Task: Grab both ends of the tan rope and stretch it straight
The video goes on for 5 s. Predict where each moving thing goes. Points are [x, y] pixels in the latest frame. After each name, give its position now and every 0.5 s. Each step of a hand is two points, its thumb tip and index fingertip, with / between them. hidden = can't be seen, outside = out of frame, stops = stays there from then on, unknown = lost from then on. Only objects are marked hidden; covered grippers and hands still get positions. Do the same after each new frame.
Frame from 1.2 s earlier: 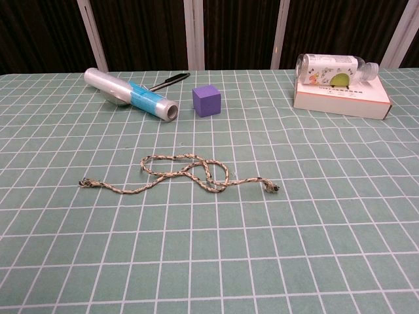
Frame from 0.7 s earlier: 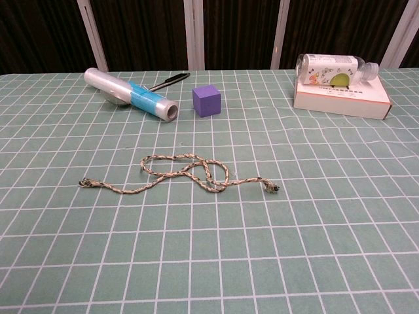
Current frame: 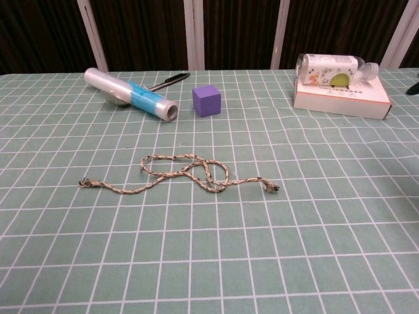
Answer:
tan braided rope: [185, 174] [185, 174] [185, 174] [185, 174] [185, 174] [185, 174] [186, 174] [189, 173] [193, 172] [196, 171] [198, 171]
left robot hand: outside outside outside outside outside outside outside outside outside [78, 173]/[84, 159] [106, 184]/[110, 174]
right robot hand: [418, 139]/[407, 94] [323, 175]/[314, 147] [274, 186]/[272, 171] [267, 186]/[266, 177] [265, 187]/[266, 180] [264, 188]/[267, 183] [267, 184]/[271, 180] [277, 170]/[282, 165] [288, 156]/[293, 152] [296, 153]/[301, 148] [302, 151]/[306, 147]

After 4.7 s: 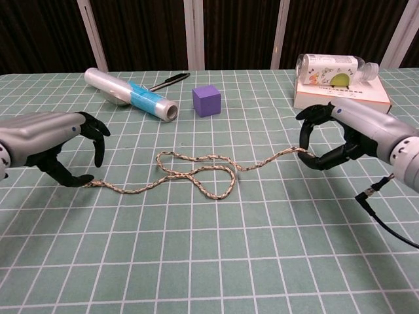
tan braided rope: [196, 171] [200, 171] [201, 171] [202, 170] [209, 148] [209, 154] [209, 151] [211, 156] [216, 174] [219, 184] [219, 184]
left robot hand: [93, 177]/[98, 166] [114, 188]/[118, 180] [118, 192]/[120, 187] [119, 190]/[120, 186] [67, 130]/[68, 125] outside outside outside outside outside outside
right robot hand: [299, 154]/[303, 149] [304, 150]/[308, 145] [306, 149]/[310, 144] [309, 148]/[314, 144] [371, 120]/[376, 116] outside outside outside outside outside outside

